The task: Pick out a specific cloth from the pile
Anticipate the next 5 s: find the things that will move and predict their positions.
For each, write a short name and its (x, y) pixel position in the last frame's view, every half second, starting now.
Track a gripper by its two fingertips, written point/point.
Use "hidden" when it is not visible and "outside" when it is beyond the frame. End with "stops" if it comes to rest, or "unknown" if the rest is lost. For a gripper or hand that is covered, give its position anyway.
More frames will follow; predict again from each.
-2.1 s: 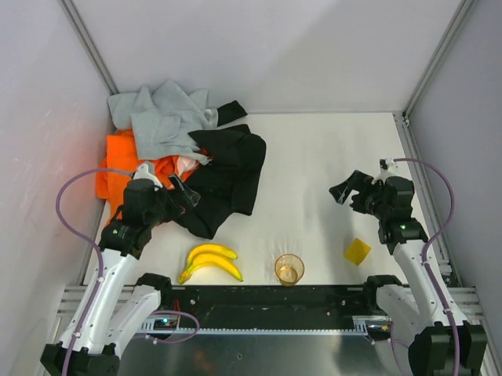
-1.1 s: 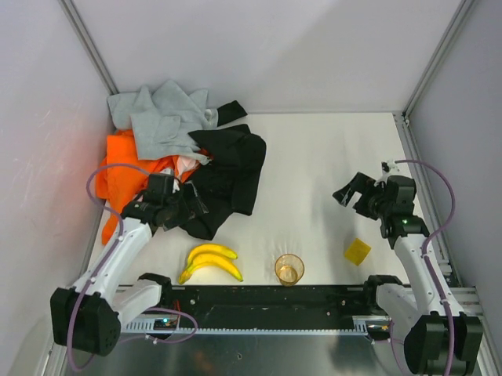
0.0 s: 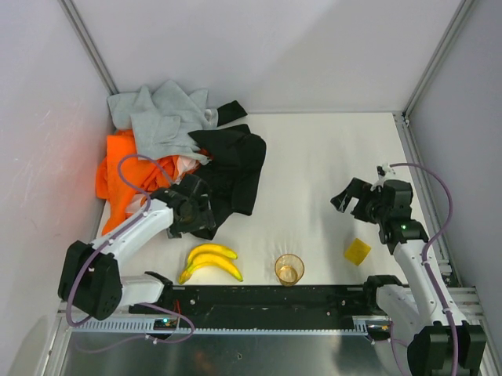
red-orange drawstring shorts: (176, 179) (176, 179) (176, 179) (166, 203) stops
black garment: (224, 175) (224, 175) (226, 173) (227, 163) (216, 155) (216, 157) (222, 161) stops
robot's left gripper: (184, 236)/(210, 228) (200, 229)/(224, 222) (210, 225)/(221, 222) (212, 189)/(212, 189) (173, 123)/(173, 123) (180, 136)/(180, 136) (196, 155)/(196, 155) (182, 158)/(201, 147) (173, 160)/(195, 148) (191, 172)/(215, 163) (222, 188)/(248, 191)
robot's right gripper: (333, 200)/(355, 207) (329, 209)/(350, 216) (326, 211)/(347, 218) (327, 212)/(349, 219) (328, 212)/(349, 219) (328, 213)/(350, 220) (329, 213)/(351, 221) (329, 213)/(351, 220) (329, 213)/(350, 221) (328, 215)/(350, 223) (327, 217)/(349, 225)

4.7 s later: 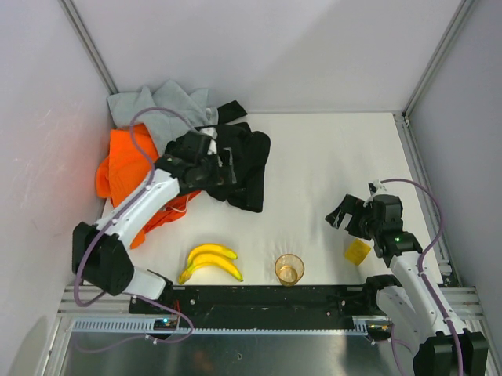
black garment: (220, 161) (220, 161) (220, 161) (220, 161) (219, 159) (210, 151) (209, 151) (212, 152) stops
robot's left gripper: (210, 182)/(235, 180) (230, 189)/(256, 195) (234, 190)/(259, 198) (249, 197)/(253, 199) (248, 195)/(249, 195) (211, 132)/(212, 132) (170, 136)/(171, 135) (180, 165)/(181, 165) (188, 161)/(189, 161) (184, 160)/(201, 152) (174, 162)/(196, 152)
robot's right gripper: (327, 217)/(349, 225) (327, 217)/(349, 225) (327, 218)/(349, 225) (327, 218)/(348, 226) (327, 218)/(348, 226) (327, 218)/(348, 226) (326, 217)/(347, 225) (325, 217)/(346, 224) (324, 216)/(346, 224) (325, 215)/(346, 223) (315, 220)/(336, 227)

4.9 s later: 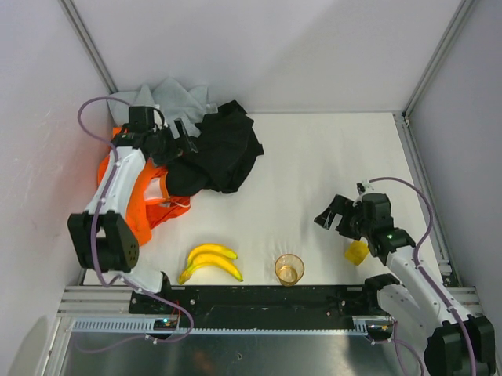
black garment: (214, 152) (220, 154) (236, 163) (236, 163) (235, 162) (231, 160) stops
robot's left gripper: (175, 161)/(197, 151) (154, 185)/(180, 177) (154, 201)/(180, 194) (162, 189)/(177, 184) (166, 180)/(167, 180) (159, 170)/(160, 169) (160, 166)/(161, 166) stops
robot's right gripper: (316, 219)/(337, 226) (301, 224)/(322, 230) (271, 228)/(292, 231) (224, 216)/(245, 216) (207, 213)/(228, 214) (189, 215)/(209, 217) (181, 213)/(200, 219) (170, 207)/(187, 216) (166, 201)/(178, 208) (172, 204)/(172, 204) (178, 207)/(178, 207)

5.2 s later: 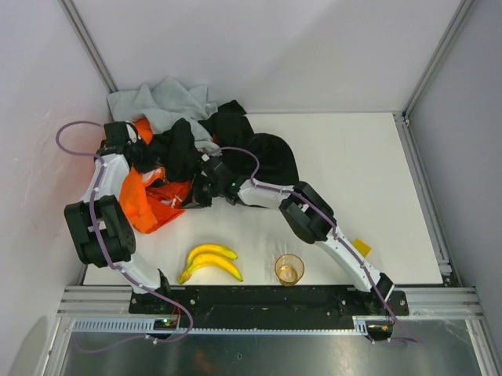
red-orange drawstring shorts: (166, 202) (170, 204) (179, 197) (198, 188) (227, 175) (248, 177) (247, 179) (252, 182) (256, 185) (259, 190) (266, 192)
black garment: (230, 159) (231, 160) (231, 160) (231, 160) (231, 160) (232, 160) (232, 161) (232, 163) (234, 169) (237, 174) (238, 175)
robot's left gripper: (162, 165)/(163, 164) (162, 164)/(163, 163) (162, 164)/(163, 163) (162, 164)/(163, 163) (162, 164)/(163, 164) (163, 165)/(164, 164) (160, 168)/(172, 157) (165, 174)/(180, 158) (173, 178)/(188, 167) (186, 195)/(207, 189) (172, 197)/(200, 196)
robot's right gripper: (182, 206)/(182, 206) (191, 196)/(191, 196) (195, 184)/(195, 184) (207, 171)/(207, 171) (228, 145)/(228, 145) (245, 138)/(245, 138) (249, 141)/(249, 141) (256, 144)/(256, 144) (259, 148)/(259, 148) (261, 154)/(261, 154) (268, 156)/(268, 156)

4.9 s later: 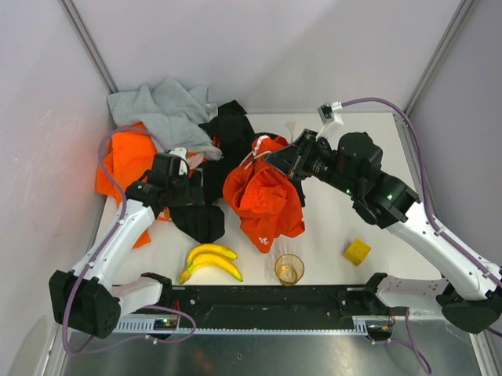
red-orange drawstring shorts: (264, 193) (279, 187) (335, 170) (374, 168) (367, 171) (364, 183) (360, 195) stops
robot's left gripper: (176, 198)/(204, 197) (167, 195)/(195, 193) stops
robot's right gripper: (267, 156)/(267, 156) (290, 145)/(290, 145) (349, 125)/(349, 125) (396, 128)/(396, 128) (395, 126)/(395, 126) (385, 139)/(385, 139) (365, 178)/(365, 178) (353, 199)/(353, 199) (352, 191)/(359, 198) (352, 184)/(366, 195) (335, 183)/(352, 195)

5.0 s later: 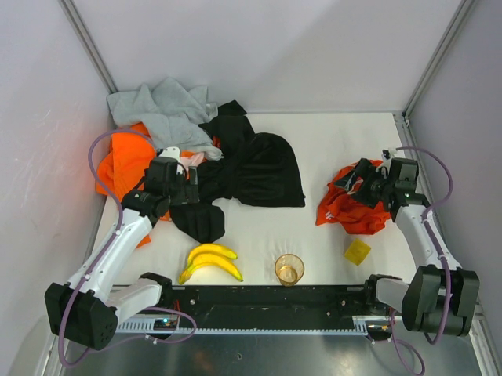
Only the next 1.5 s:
robot's right gripper: (336, 183)/(352, 195) (323, 187)/(344, 196) (329, 196)/(355, 202) (340, 199)/(367, 205)

